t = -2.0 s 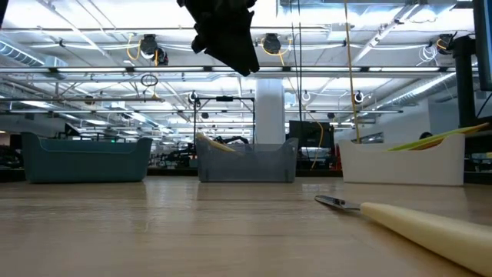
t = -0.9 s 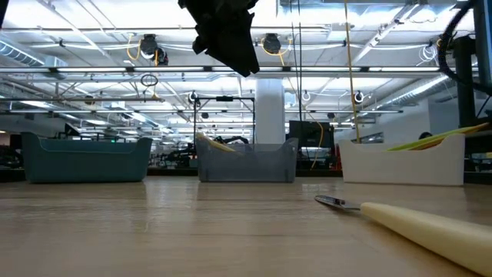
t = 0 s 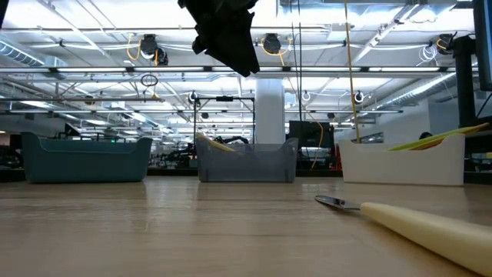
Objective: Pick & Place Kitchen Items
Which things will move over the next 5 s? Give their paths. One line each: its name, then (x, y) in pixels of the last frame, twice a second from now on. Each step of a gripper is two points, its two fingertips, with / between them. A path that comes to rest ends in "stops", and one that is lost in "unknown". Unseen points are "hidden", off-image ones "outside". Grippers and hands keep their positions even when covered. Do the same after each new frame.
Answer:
knife with cream handle: hidden hidden (454, 133) (383, 118) (309, 105) (286, 123) (261, 128) (252, 139) (256, 154) (260, 153) (261, 152)
robot's left gripper: (249, 75)/(257, 71) (249, 75)/(257, 71) (244, 76)/(249, 74) (214, 43)/(219, 38) (194, 67)/(198, 61) (190, 68)/(194, 62) stops
robot's right gripper: outside outside outside (383, 103)/(382, 107) (303, 101)/(302, 101) (289, 134)/(287, 133) (277, 132)/(275, 130) (267, 140)/(266, 138) (269, 152)/(266, 148) (269, 150)/(265, 140) (290, 110)/(287, 104)

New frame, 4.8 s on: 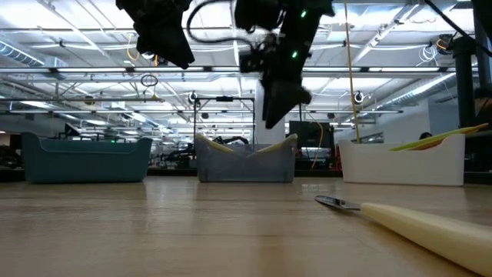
knife with cream handle: (414, 227) (414, 227) (414, 227) (414, 227) (413, 227) (403, 229) (350, 225) (302, 213) (299, 206) (293, 198) (280, 188)
robot's left gripper: (189, 69)/(193, 63) (195, 71)/(200, 63) (204, 81)/(209, 72) (207, 78)/(211, 69) (208, 79)/(212, 71) (208, 79)/(212, 71) (210, 83)/(215, 76) (209, 84)/(214, 77) (208, 85)/(213, 77) (210, 83)/(217, 74) (220, 112)/(223, 107)
robot's right gripper: (271, 127)/(268, 119) (320, 89)/(317, 86) (366, 75)/(345, 79) (452, 77)/(368, 83) (452, 241)/(350, 210) (435, 274)/(368, 253) (357, 249)/(342, 245) (343, 242)/(313, 236) (346, 255)/(336, 252) (290, 196)/(285, 194) (271, 189)/(269, 187)

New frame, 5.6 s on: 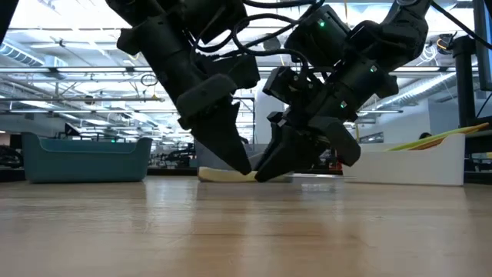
knife with cream handle: (263, 176) (260, 172) (258, 166) (258, 166) (256, 168) (249, 171) (238, 151) (230, 120) (223, 125) (221, 141) (230, 150)
robot's left gripper: (241, 170)/(246, 173) (242, 168)/(249, 175) (240, 175)/(242, 177) (240, 175)/(242, 177) (240, 176)/(241, 177) (235, 179)/(236, 180) (226, 176)/(228, 176) (220, 113)/(221, 112) (204, 136)/(206, 135) (213, 135)/(214, 135) (213, 134)/(215, 134)
robot's right gripper: (260, 178)/(258, 176) (255, 173)/(253, 170) (249, 166)/(248, 164) (249, 165)/(247, 163) (251, 168)/(249, 164) (271, 187)/(265, 177) (306, 166)/(298, 155) (316, 155)/(308, 147) (319, 158)/(311, 150) stops

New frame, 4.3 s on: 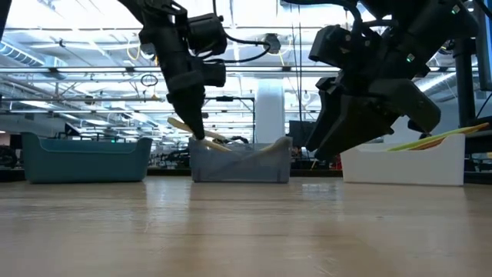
knife with cream handle: (217, 137) (226, 146) (233, 153) stops
robot's left gripper: (202, 139)/(202, 139) (215, 134)/(215, 135) (211, 131)/(214, 131) (213, 102)/(214, 102) (206, 75)/(207, 75) (207, 70)/(208, 70) (198, 41)/(199, 40) (174, 34)/(175, 33) (147, 51)/(146, 49) (127, 54)/(126, 53) (116, 55)/(115, 53)
robot's right gripper: (319, 158)/(311, 150) (319, 159)/(310, 150) (318, 157)/(311, 149) (309, 108)/(309, 108) (310, 73)/(310, 73) (309, 72)/(309, 72) (324, 47)/(324, 48) (364, 27)/(363, 28) (364, 47)/(363, 47) (375, 49)/(375, 49) (389, 46)/(389, 47)

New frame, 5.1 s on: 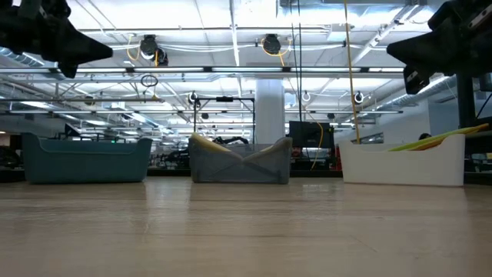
robot's left gripper: (114, 55)/(114, 53) (115, 55)/(114, 53) (121, 59)/(120, 57) (123, 70)/(122, 69) (123, 74)/(121, 72) (123, 69)/(122, 67) stops
robot's right gripper: (392, 43)/(391, 44) (394, 47)/(393, 48) (392, 57)/(391, 58) (392, 63)/(391, 64) stops

